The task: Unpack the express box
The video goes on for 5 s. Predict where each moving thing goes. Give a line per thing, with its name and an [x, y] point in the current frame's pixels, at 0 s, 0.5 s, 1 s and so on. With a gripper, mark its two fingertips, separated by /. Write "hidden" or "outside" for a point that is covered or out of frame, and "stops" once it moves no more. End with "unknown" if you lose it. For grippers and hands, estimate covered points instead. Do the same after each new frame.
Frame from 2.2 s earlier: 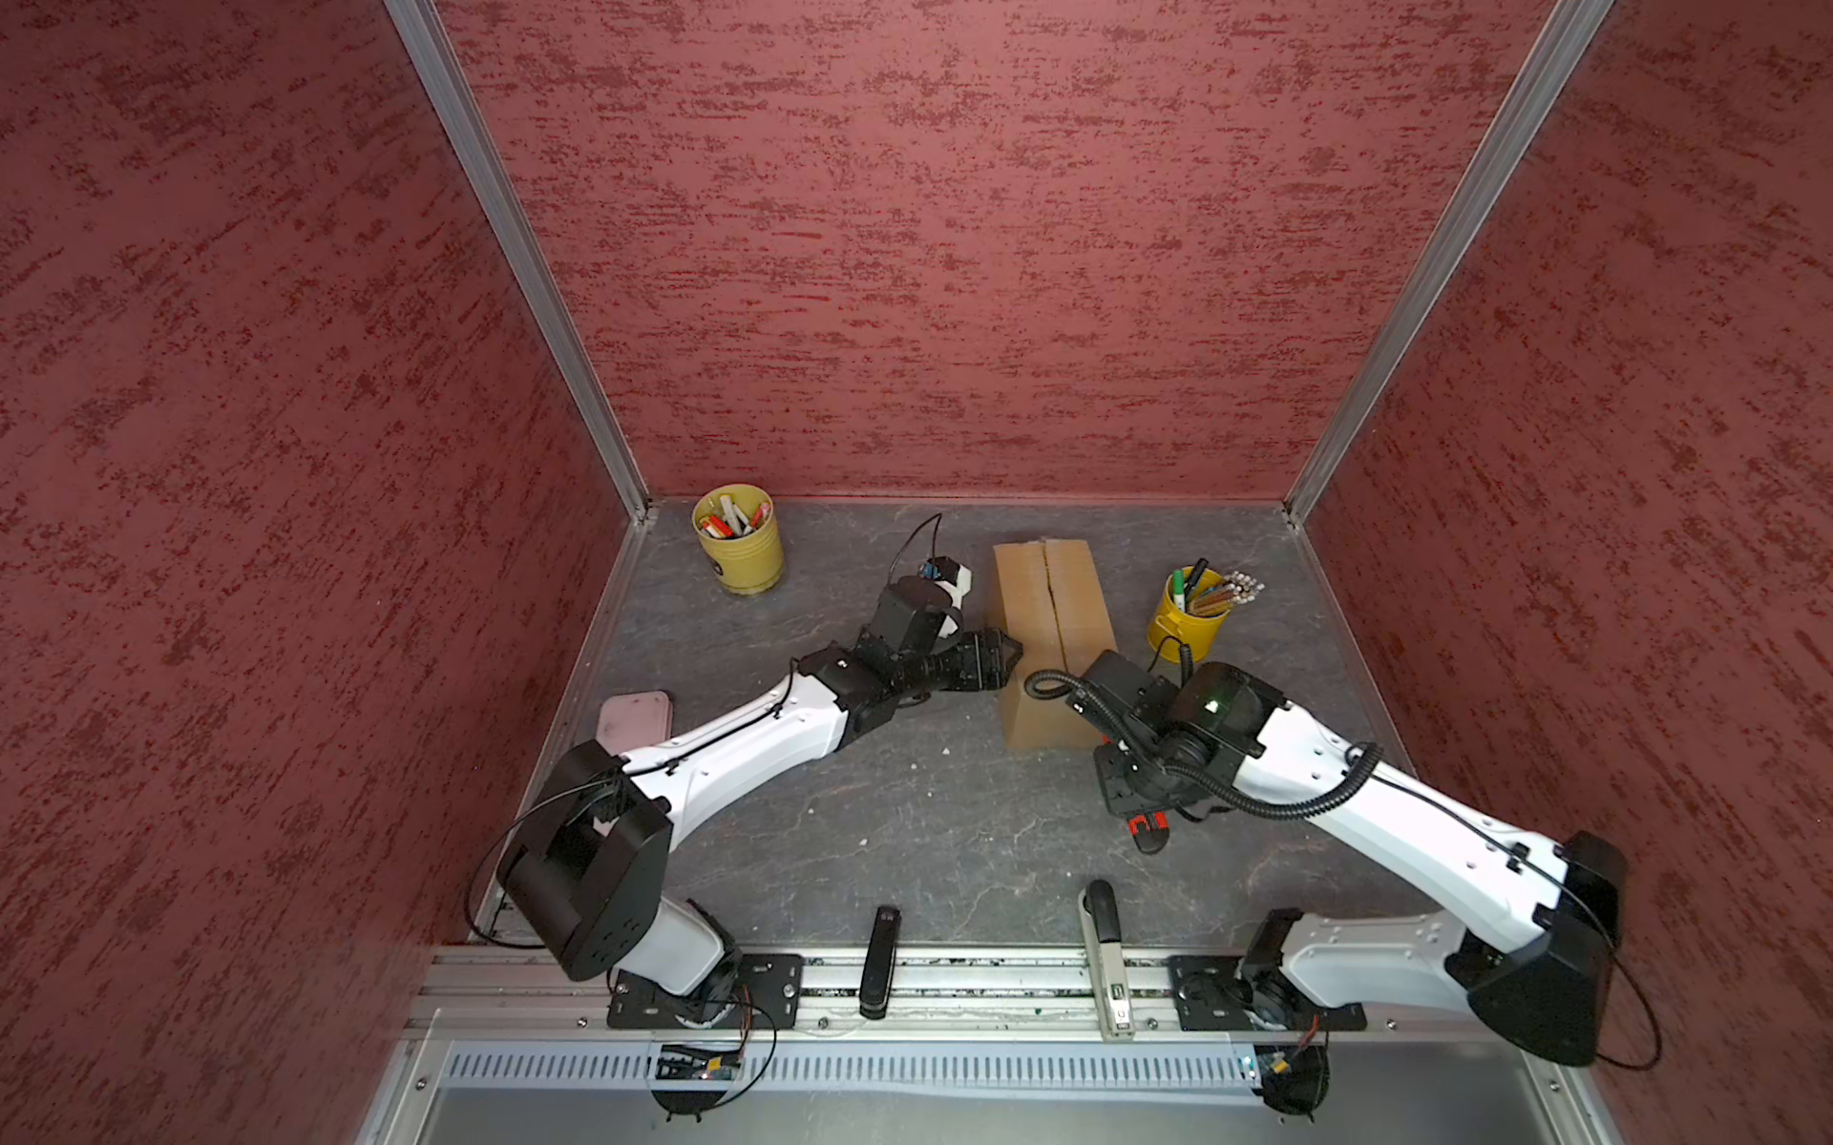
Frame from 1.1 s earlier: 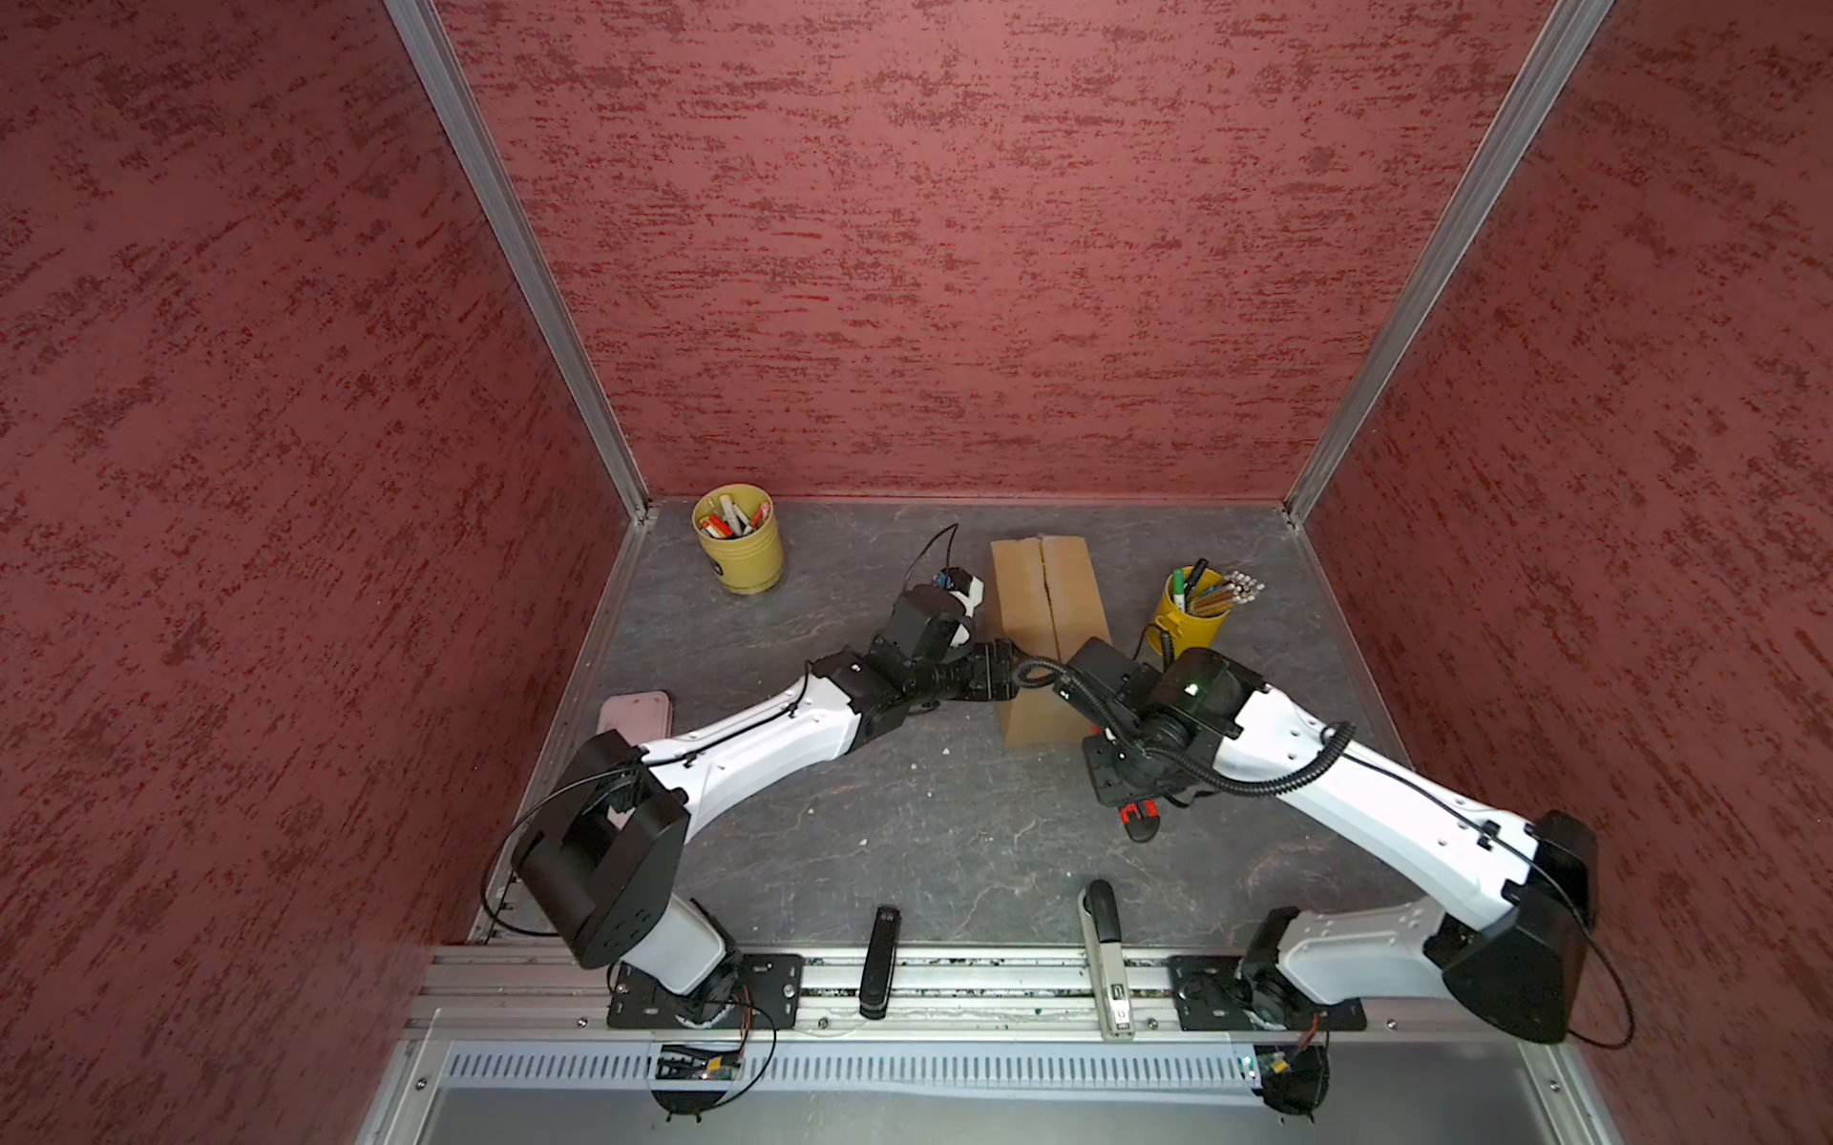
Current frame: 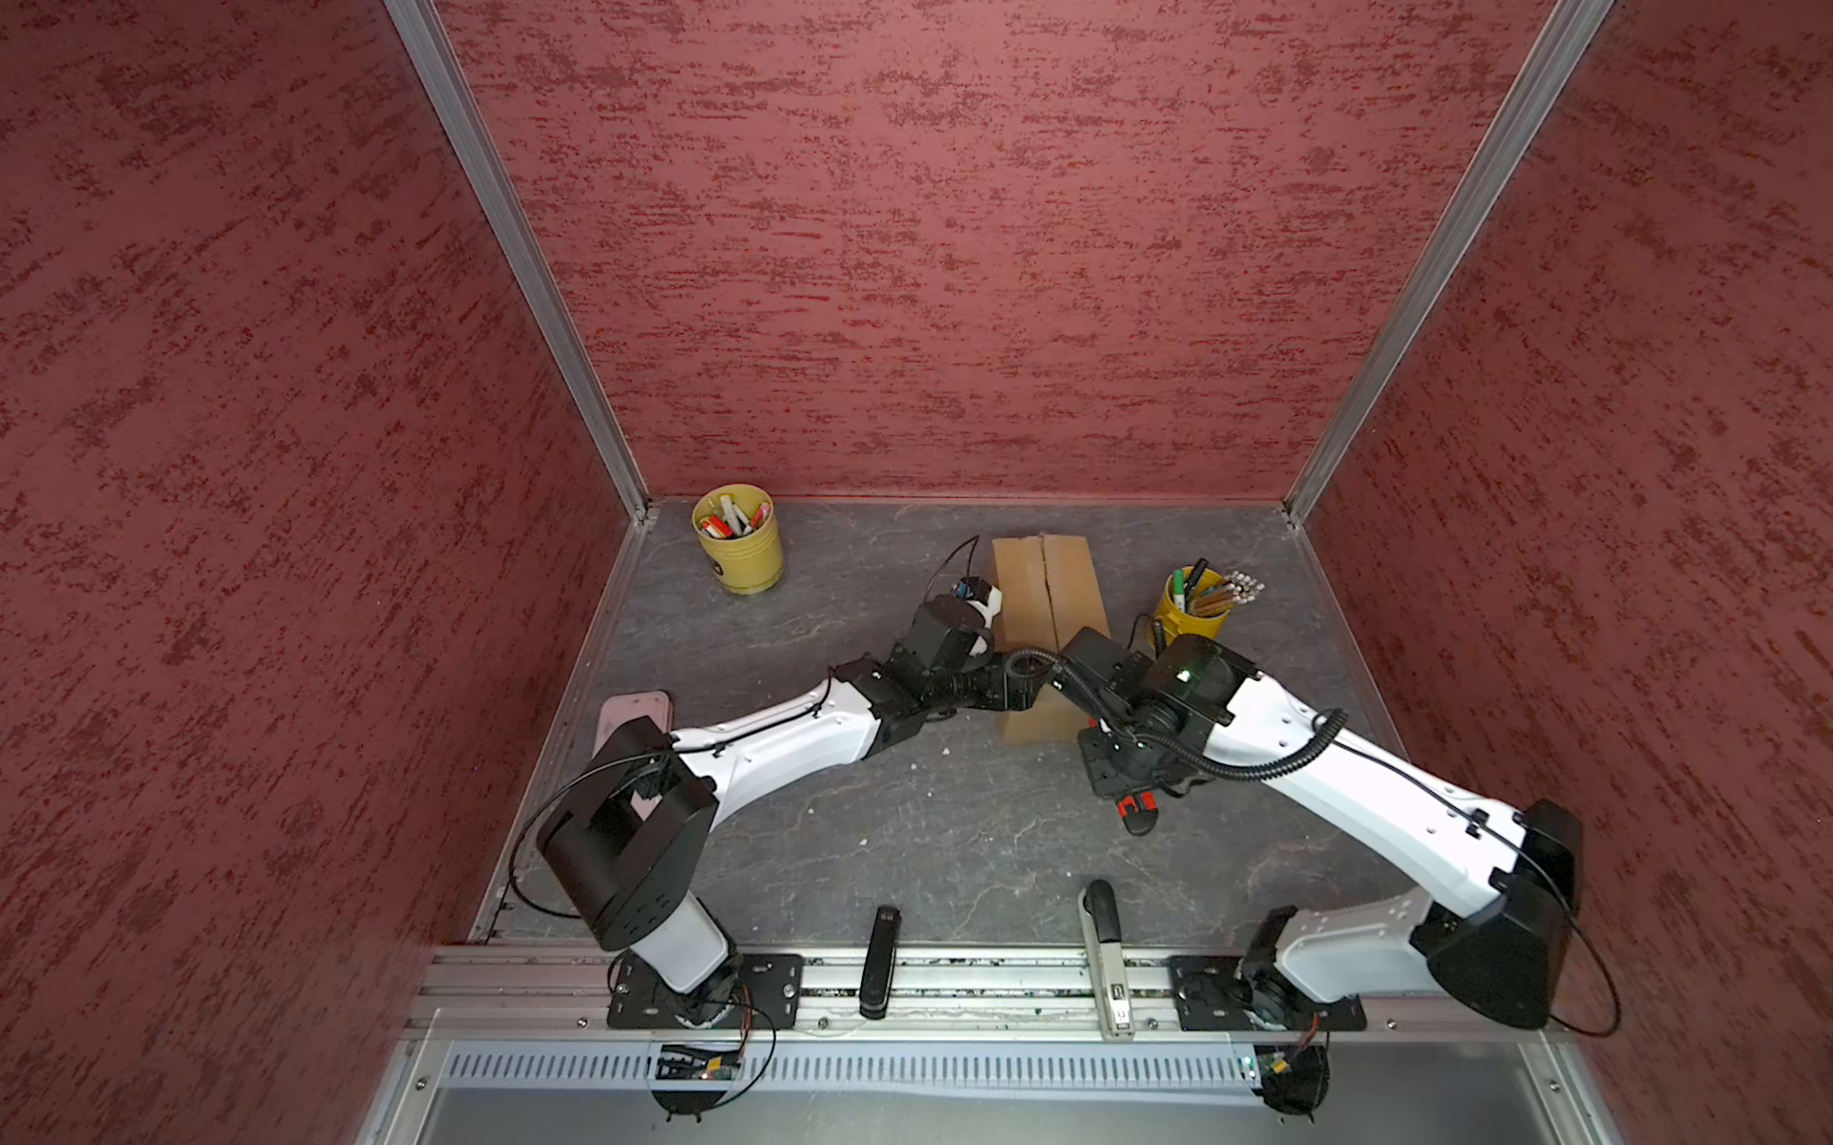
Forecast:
red and black utility knife: [1120, 776] [1118, 773] [1116, 769] [1111, 764] [1108, 760] [1102, 754] [1095, 746] stops
robot's left gripper: [998, 671]/[1048, 674] [1003, 675]/[1053, 679] [1001, 676]/[1051, 680] [987, 674]/[1039, 678] [943, 668]/[993, 666] [947, 672]/[992, 669] [963, 687]/[1009, 687] stops
robot's right gripper: [1106, 778]/[1135, 771] [1106, 775]/[1135, 768] [1103, 773]/[1132, 766] [1098, 767]/[1126, 760] [1095, 765]/[1123, 758] [1086, 759]/[1114, 752] [1081, 753]/[1108, 746] [1081, 753]/[1109, 746] [1079, 755]/[1106, 747] stops

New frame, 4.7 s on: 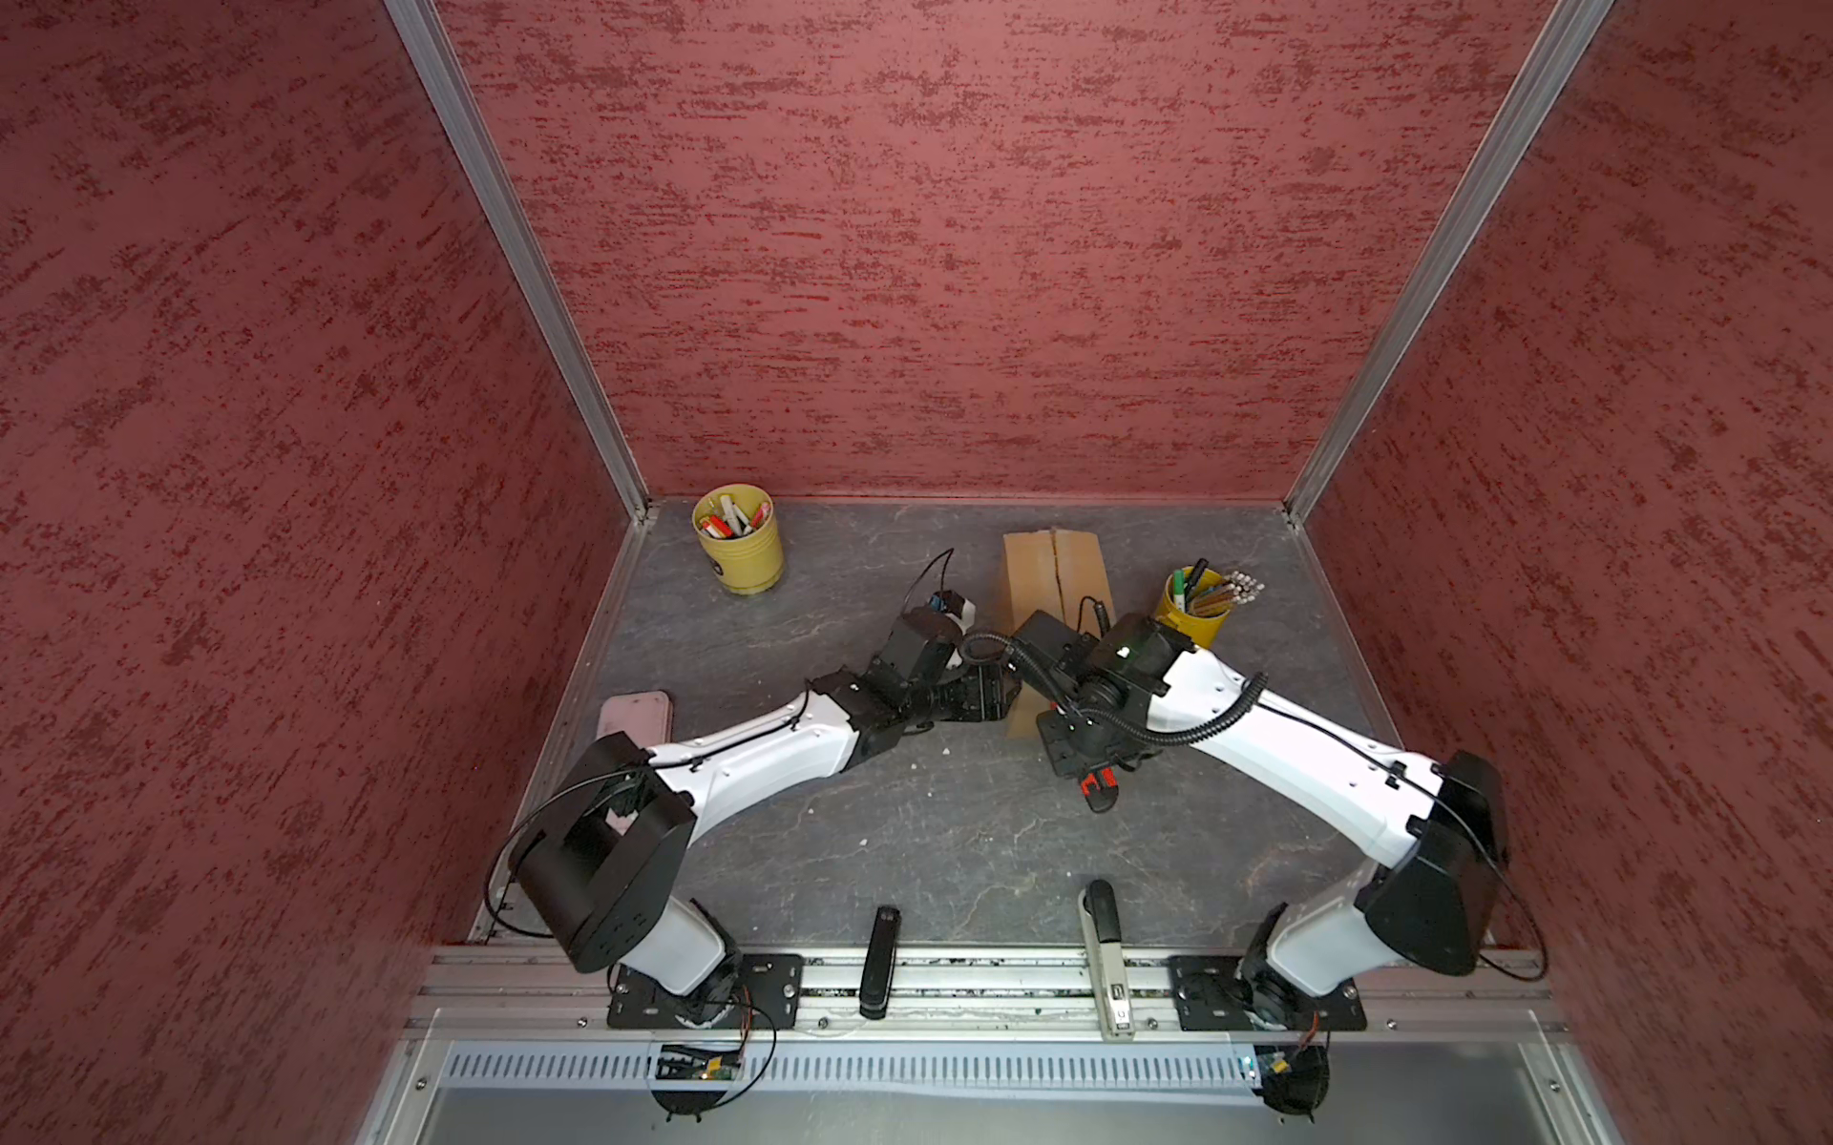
red and black utility knife: [1083, 753] [1088, 758] [1113, 789] [1135, 815] [1123, 812] [1122, 819] [1134, 826] [1160, 833] [1189, 802] [1188, 792] [1175, 793]
robot's left gripper: [975, 685]/[1020, 685] [975, 683]/[1021, 683] [958, 670]/[1006, 668] [951, 670]/[1000, 667] [953, 664]/[1004, 661] [991, 678]/[1055, 682] [1026, 685]/[1091, 692] [1012, 659]/[1076, 662] [989, 643]/[1052, 644] [948, 634]/[1013, 632] [925, 633]/[990, 629]
robot's right gripper: [1068, 760]/[1095, 751] [1069, 762]/[1096, 753] [1093, 803]/[1121, 794] [1116, 809]/[1146, 803] [1097, 810]/[1125, 803] [1106, 820]/[1134, 815] [1108, 821]/[1137, 816] [1139, 824]/[1169, 823] [1186, 780]/[1216, 787] [1175, 788]/[1203, 797] [1159, 793]/[1184, 803]

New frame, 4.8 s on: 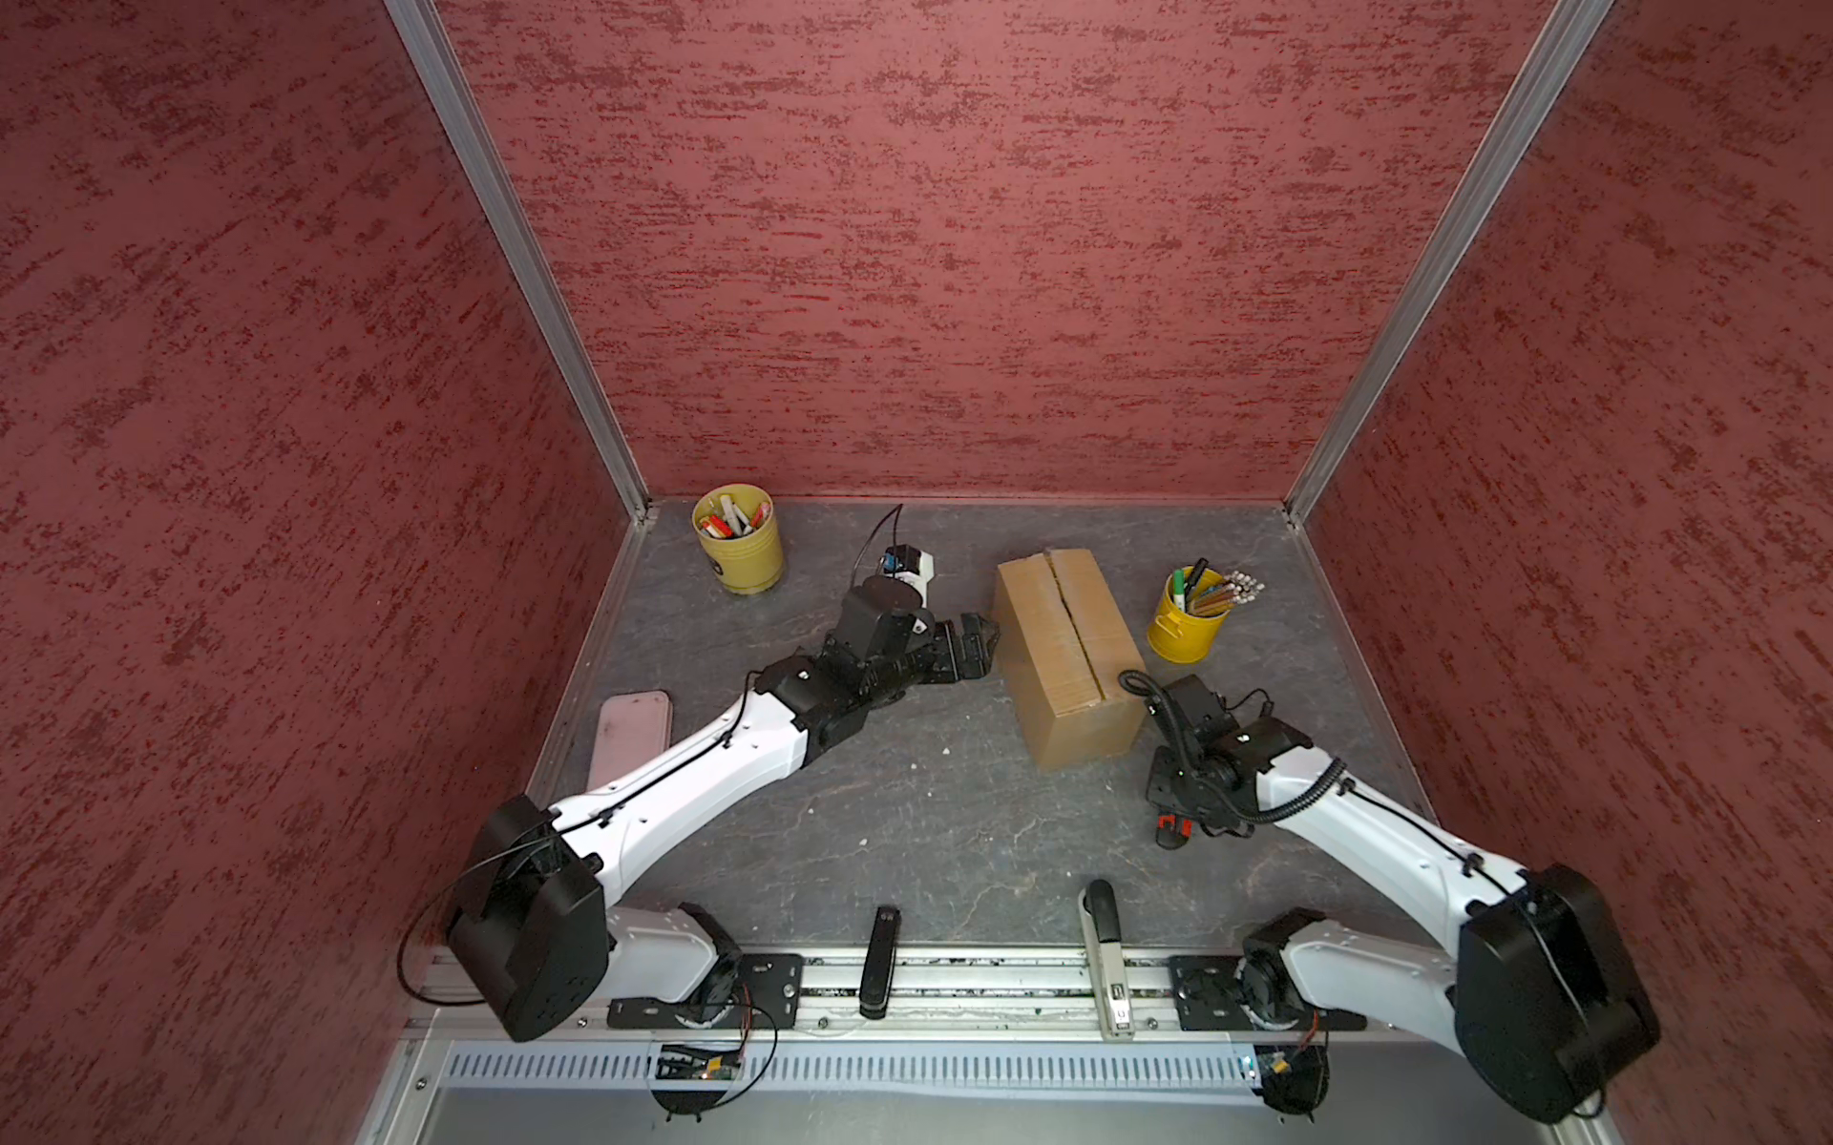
brown cardboard box: [1071, 656] [1071, 656] [1071, 656] [1071, 656] [1071, 656] [1064, 651] [1049, 641] [1035, 632] [1020, 642] [1004, 659] [997, 667]
robot's left gripper: [932, 633]/[997, 629] [924, 636]/[989, 631] [925, 637]/[990, 632] [926, 638]/[991, 634] [922, 649]/[986, 643] [920, 676]/[983, 668] [936, 690]/[999, 684] [927, 679]/[990, 672] [884, 706]/[950, 697] [861, 701]/[926, 686] [910, 652]/[965, 641]
robot's right gripper: [1161, 792]/[1188, 801] [1158, 796]/[1184, 806] [1162, 801]/[1187, 812] [1159, 793]/[1196, 809] [1168, 719]/[1205, 737] [1164, 695]/[1196, 709] [1128, 679]/[1156, 688] [1089, 662]/[1113, 668] [1048, 683]/[1073, 687] [1068, 694]/[1104, 699] [1014, 631]/[1060, 632]

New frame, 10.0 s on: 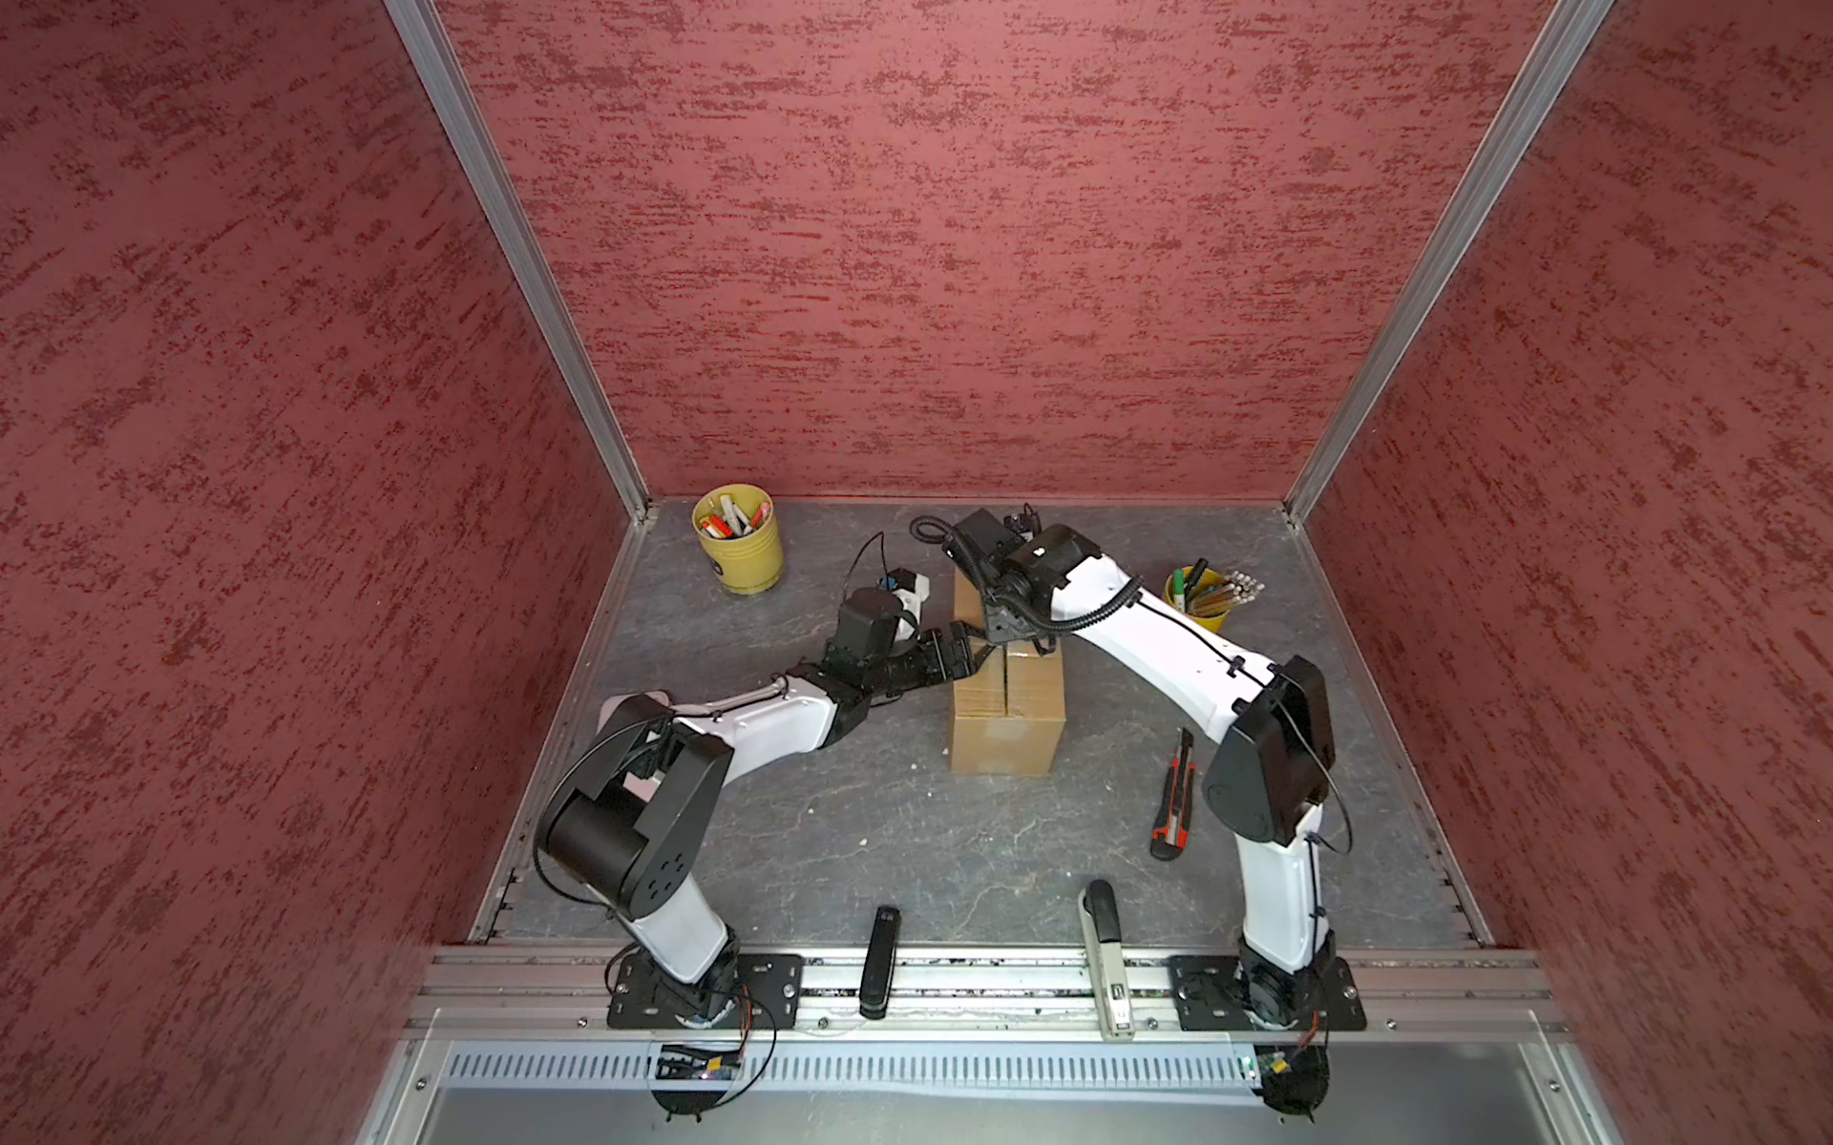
robot's left gripper: [944, 656]/[992, 643] [945, 655]/[993, 642] [944, 657]/[992, 643] [915, 655]/[968, 640] [910, 654]/[968, 639] [885, 658]/[945, 640] [848, 724]/[910, 703] [864, 717]/[925, 697] [863, 714]/[924, 693] [863, 707]/[922, 685] [860, 695]/[920, 674]
robot's right gripper: [1015, 618]/[1064, 611] [1019, 617]/[1065, 609] [1018, 620]/[1065, 612] [1015, 626]/[1064, 627] [993, 628]/[1041, 629] [982, 635]/[1027, 639] [974, 635]/[1018, 641] [970, 627]/[1011, 634] [968, 618]/[1007, 626] [990, 611]/[1016, 630] [1000, 602]/[1022, 624]

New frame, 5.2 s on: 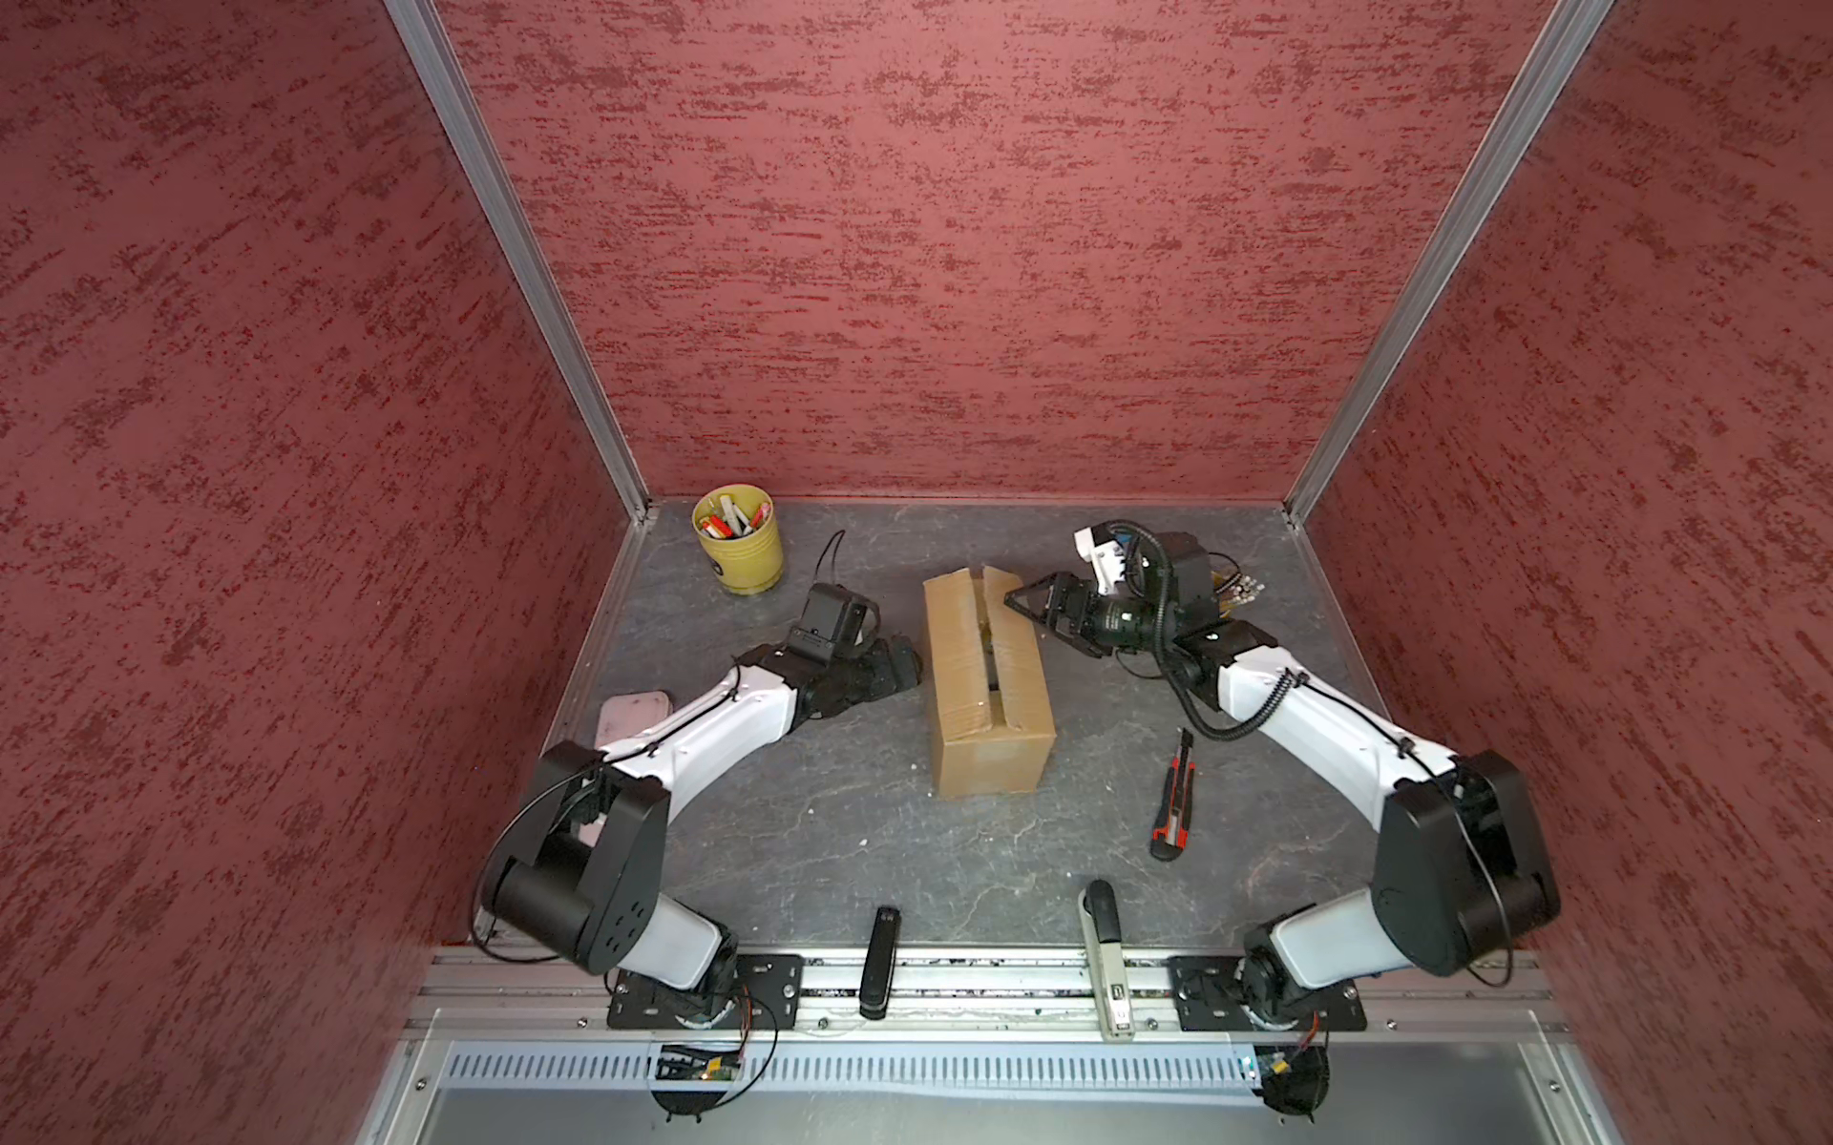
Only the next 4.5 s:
brown cardboard box: [988, 681] [988, 681] [988, 681] [1007, 681] [1019, 680] [1026, 677] [1029, 675] stops
robot's left gripper: [860, 687]/[920, 664] [845, 663]/[904, 639] [866, 669]/[922, 649] [911, 680]/[966, 665] [934, 666]/[987, 652] [952, 662]/[1003, 648] stops
robot's right gripper: [1005, 600]/[1036, 619] [962, 596]/[1025, 597] [975, 644]/[1034, 636] [1011, 642]/[1045, 636] [1019, 646]/[1053, 639] [1031, 641]/[1064, 632] [1052, 635]/[1086, 627] [1087, 616]/[1123, 609] [1103, 625]/[1141, 621] [1103, 621]/[1141, 621]

